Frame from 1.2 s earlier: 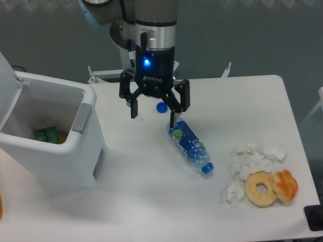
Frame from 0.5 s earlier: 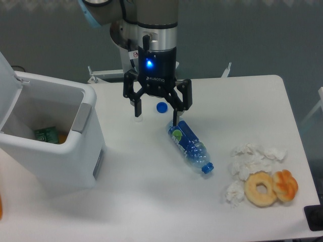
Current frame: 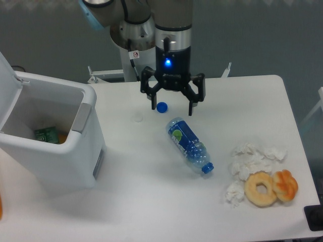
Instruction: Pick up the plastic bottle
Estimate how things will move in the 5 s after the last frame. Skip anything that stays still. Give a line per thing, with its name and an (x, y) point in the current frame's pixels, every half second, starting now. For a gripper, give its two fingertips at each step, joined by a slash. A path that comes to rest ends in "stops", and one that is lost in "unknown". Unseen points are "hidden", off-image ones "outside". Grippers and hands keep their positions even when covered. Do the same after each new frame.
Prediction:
gripper: (189, 113)/(156, 108) (198, 115)/(166, 113) (197, 126)/(168, 127) (204, 139)/(177, 147) (208, 143)/(182, 151) (210, 150)/(185, 159) (211, 152)/(186, 160) (211, 150)/(187, 158) (209, 149)/(185, 157) (209, 148)/(187, 156) (208, 150)/(190, 157)

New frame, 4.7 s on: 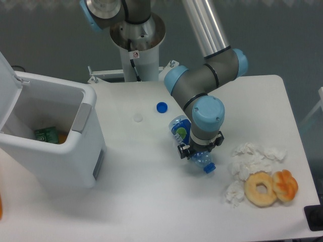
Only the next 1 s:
blue plastic bottle: (192, 144) (196, 145) (196, 149)
gripper: (208, 149)/(189, 156) (209, 151)/(191, 157) (219, 156)/(198, 163)

